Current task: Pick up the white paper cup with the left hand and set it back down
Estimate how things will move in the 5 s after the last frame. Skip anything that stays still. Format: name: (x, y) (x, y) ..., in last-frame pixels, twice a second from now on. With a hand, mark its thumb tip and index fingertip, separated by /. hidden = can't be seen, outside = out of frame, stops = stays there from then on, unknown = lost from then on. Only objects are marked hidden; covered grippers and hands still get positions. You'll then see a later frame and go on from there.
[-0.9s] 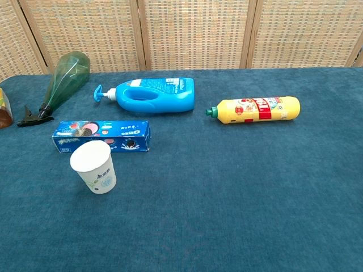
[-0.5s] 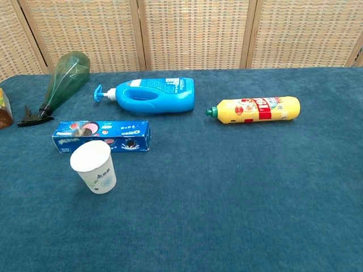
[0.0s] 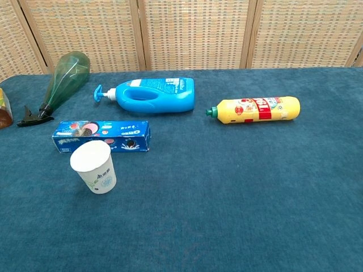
white paper cup: (94, 167) (94, 167) (94, 167) (94, 167) (96, 167) (102, 167) (109, 172) (101, 176) (96, 177) stops
silver and black robot hand: outside outside (44, 165)/(79, 113) (83, 173)/(110, 127) (88, 175)/(110, 143) (97, 174)/(112, 145) (104, 181)/(111, 151) (93, 193)/(110, 155) (91, 188)/(114, 146) (97, 191)/(122, 150) (102, 199)/(125, 164)

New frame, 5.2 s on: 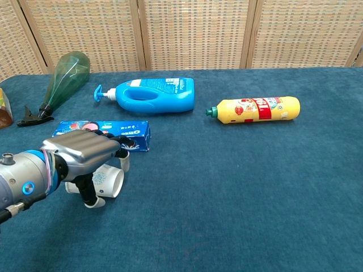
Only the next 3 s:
white paper cup: (94, 177) (90, 177) (108, 164) (105, 173) (95, 181) (86, 182) (86, 182)
silver and black robot hand: (104, 202)/(125, 171) (105, 194)/(121, 169) (125, 173)/(136, 145) (116, 177)/(125, 147) (99, 192)/(112, 158) (80, 181)/(96, 128) (33, 158)/(49, 80)

